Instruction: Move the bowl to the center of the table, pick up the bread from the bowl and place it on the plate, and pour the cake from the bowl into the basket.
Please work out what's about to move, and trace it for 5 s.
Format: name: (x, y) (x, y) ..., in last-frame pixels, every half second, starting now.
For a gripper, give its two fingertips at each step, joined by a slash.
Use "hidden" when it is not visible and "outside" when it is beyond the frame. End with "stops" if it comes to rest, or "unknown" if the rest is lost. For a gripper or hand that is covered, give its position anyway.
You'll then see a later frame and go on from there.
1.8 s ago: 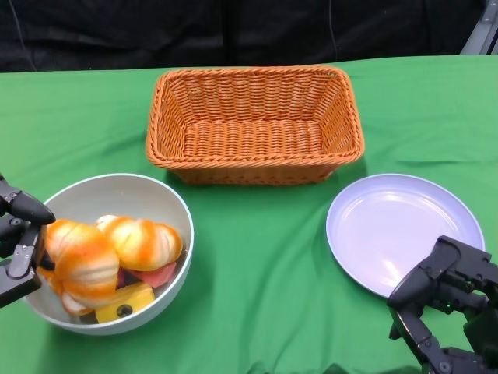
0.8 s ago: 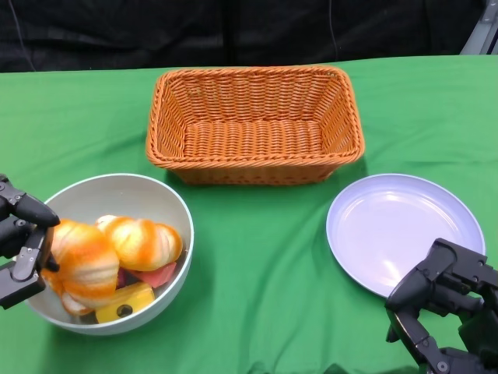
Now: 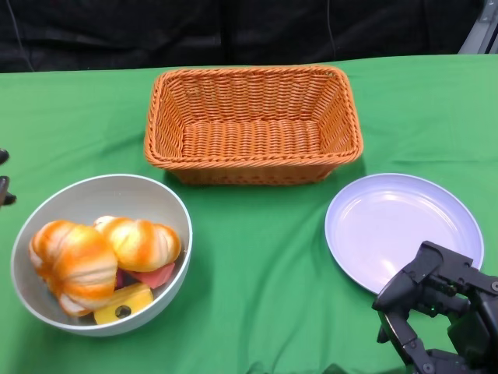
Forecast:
grey bowl: (103, 254) (103, 254) (103, 254) (103, 254) (113, 256) (140, 258) (170, 258) (195, 255) (215, 248) (230, 245) (226, 245)
large ring-shaped croissant: (76, 266) (76, 266) (76, 266) (76, 266) (87, 269) (120, 275) (156, 278) (189, 274) (217, 267) (243, 257) (238, 260)
small croissant: (138, 243) (138, 243) (138, 243) (138, 243) (148, 244) (169, 242) (190, 237) (206, 232) (219, 225) (227, 221) (225, 222)
yellow cake piece: (124, 304) (124, 304) (124, 304) (124, 304) (136, 306) (171, 303) (208, 297) (237, 287) (256, 275) (265, 266) (263, 267)
salmon-pink cake piece: (149, 270) (149, 270) (149, 270) (149, 270) (159, 270) (181, 266) (203, 259) (215, 255) hidden hidden hidden
pink striped cake piece: (107, 273) (107, 273) (107, 273) (107, 273) (117, 275) hidden hidden hidden hidden (213, 274) hidden
chocolate cake piece with cherry: (79, 305) (79, 305) (79, 305) (79, 305) (89, 307) (113, 309) (142, 310) (174, 308) (204, 301) (227, 298) (223, 297)
left gripper: (5, 178)/(8, 155) outside outside (6, 193)/(1, 173) (22, 198)/(23, 183) (50, 242)/(55, 207) (82, 280)/(90, 229) (118, 295)/(126, 245) (149, 304)/(157, 253) (179, 309)/(185, 256) (145, 270)/(156, 224)
right gripper: (381, 311)/(373, 306) (378, 311)/(369, 306) (375, 310)/(366, 306) (373, 310)/(363, 305) (371, 312)/(361, 307) (365, 315)/(354, 310) (359, 316)/(348, 311) (354, 314)/(343, 310) stops

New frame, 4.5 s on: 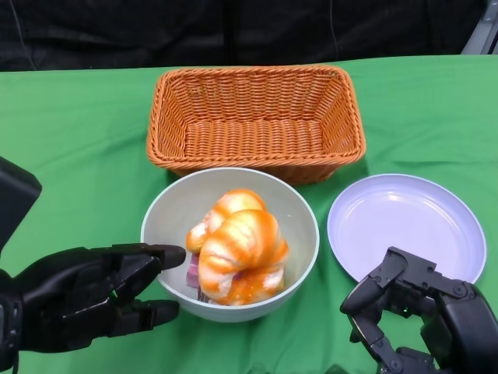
grey bowl: (230, 245) (226, 245) (223, 245) (221, 245) stops
large ring-shaped croissant: (243, 257) (238, 260) (233, 263) (230, 265) (230, 265) (230, 265) (230, 265) (229, 268) (223, 270) (217, 270) (217, 267)
small croissant: (227, 221) (225, 222) (224, 223) (223, 224) (223, 224) (223, 224) (223, 224) (221, 223) (216, 222) (212, 221) (212, 222)
pink striped cake piece: (213, 274) hidden hidden hidden hidden hidden hidden (207, 266) hidden hidden hidden
chocolate cake piece with cherry: (227, 298) (223, 297) (218, 296) (216, 296) (216, 296) (216, 296) (216, 296) (216, 296) hidden hidden hidden
left gripper: (179, 309)/(185, 256) (145, 270)/(156, 224) (111, 231)/(127, 193) (87, 202)/(102, 175) (78, 195)/(93, 183) (76, 199)/(95, 193) (78, 201)/(98, 196) (81, 204)/(100, 199) (84, 205)/(102, 201) stops
right gripper: (350, 314)/(340, 309) (352, 314)/(342, 309) (353, 313)/(343, 309) (360, 314)/(348, 309) (361, 305)/(342, 270) (322, 284)/(296, 200) (266, 274)/(240, 190) (244, 283)/(220, 208) (227, 289)/(205, 215) (213, 288)/(190, 218) (210, 284)/(190, 220)

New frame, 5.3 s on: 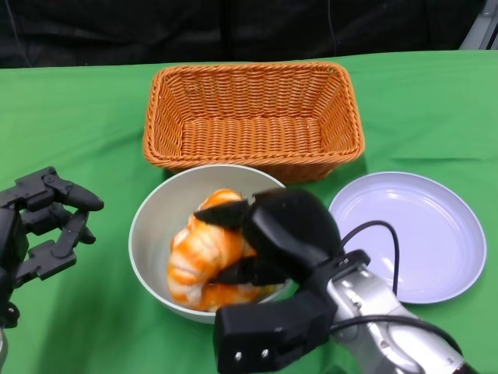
large ring-shaped croissant: (217, 261) (222, 246) (263, 210) (368, 199) (407, 240) (413, 265) (416, 269) (422, 262) (426, 252) (418, 245) (414, 242)
lavender plate: (405, 238) (405, 238) (405, 238) (405, 238) (405, 238) (405, 238) (405, 238) (403, 230) (395, 218) (399, 219) (399, 219)
right gripper: (209, 280)/(195, 214) (224, 254)/(200, 190) (270, 218)/(251, 149) (370, 205)/(363, 141) (408, 244)/(408, 190) (413, 265)/(416, 218) (416, 269)/(419, 224) (421, 261)/(425, 217) (425, 250)/(429, 207) (419, 247)/(423, 198) (422, 233)/(436, 171)

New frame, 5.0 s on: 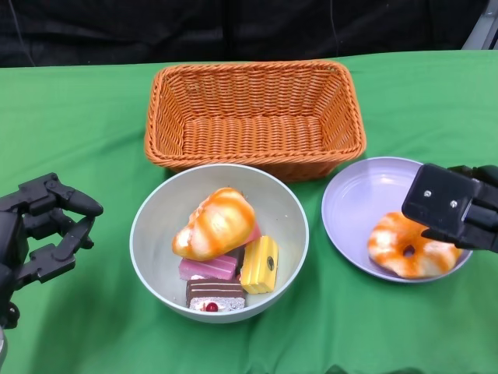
small croissant: (213, 224) (213, 224) (213, 224) (213, 224) (213, 224) (213, 224) (213, 225) (211, 229) (209, 223) (206, 217) (229, 205)
right gripper: (422, 233)/(436, 171) (424, 222)/(421, 138) (300, 242)/(279, 146) (244, 271)/(205, 194) (234, 261)/(202, 192) (225, 252)/(199, 190) (226, 252)/(198, 191) (231, 251)/(199, 201) (231, 247)/(201, 196) (231, 242)/(202, 191) (256, 233)/(231, 178)

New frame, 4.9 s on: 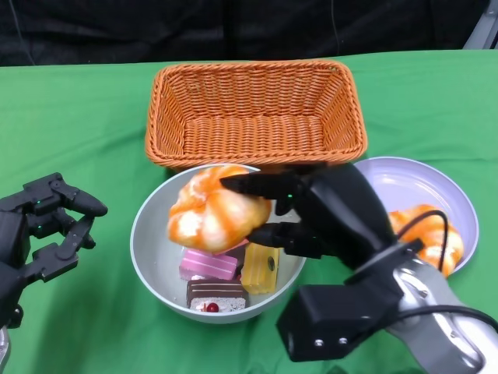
small croissant: (219, 209) (265, 190) (345, 168) (384, 163) (410, 164) (410, 172) (397, 180) (384, 188) (376, 192) stops
right gripper: (247, 235)/(220, 182) (293, 226)/(275, 164) (370, 208)/(365, 145) (401, 200)/(403, 142) (422, 196)/(428, 142) (422, 200)/(425, 149) (413, 207)/(408, 156) (403, 213)/(392, 163) (395, 216)/(381, 166) (391, 214)/(377, 161) (387, 213)/(374, 155)

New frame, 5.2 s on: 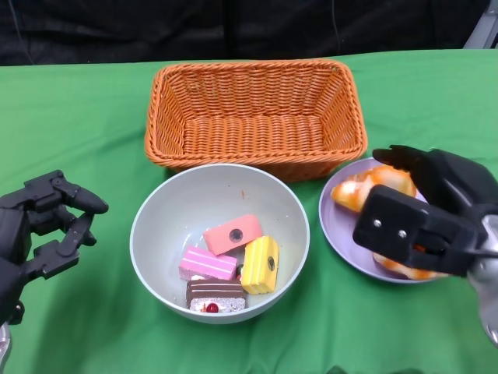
grey bowl: (219, 243) (219, 243) (219, 243) (219, 243) (219, 243) (205, 241) (208, 239) (223, 236) (219, 243) (225, 233) (236, 212)
yellow cake piece: (258, 265) (258, 265) (258, 265) (258, 265) (258, 265) (251, 259) (254, 255) (265, 251) (261, 256) (270, 245) (287, 224)
salmon-pink cake piece: (232, 235) (232, 235) (232, 235) (232, 235) (232, 235) (224, 232) (225, 229) (232, 226) (227, 236) (234, 228) (249, 208)
pink striped cake piece: (207, 266) (207, 266) (207, 266) (207, 266) (207, 266) (201, 265) (205, 264) (214, 262) (210, 272) (216, 266) (230, 247)
chocolate cake piece with cherry: (216, 296) (216, 296) (216, 296) (216, 296) (216, 296) (205, 296) (211, 293) (228, 288) (224, 293) (221, 295) hidden
left gripper: (89, 213)/(108, 208) (90, 214)/(107, 209) (95, 222)/(111, 212) (117, 323)/(162, 244) (128, 313)/(172, 263) (133, 308)/(172, 280) (149, 304)/(180, 291) (171, 302)/(195, 297) (166, 308)/(188, 295) (168, 301)/(186, 279) (176, 284)/(188, 256)
right gripper: (385, 212)/(373, 153) (384, 242)/(384, 191) (363, 284)/(343, 240) (386, 262)/(371, 256) (386, 254)/(371, 248) (381, 257)/(366, 252) stops

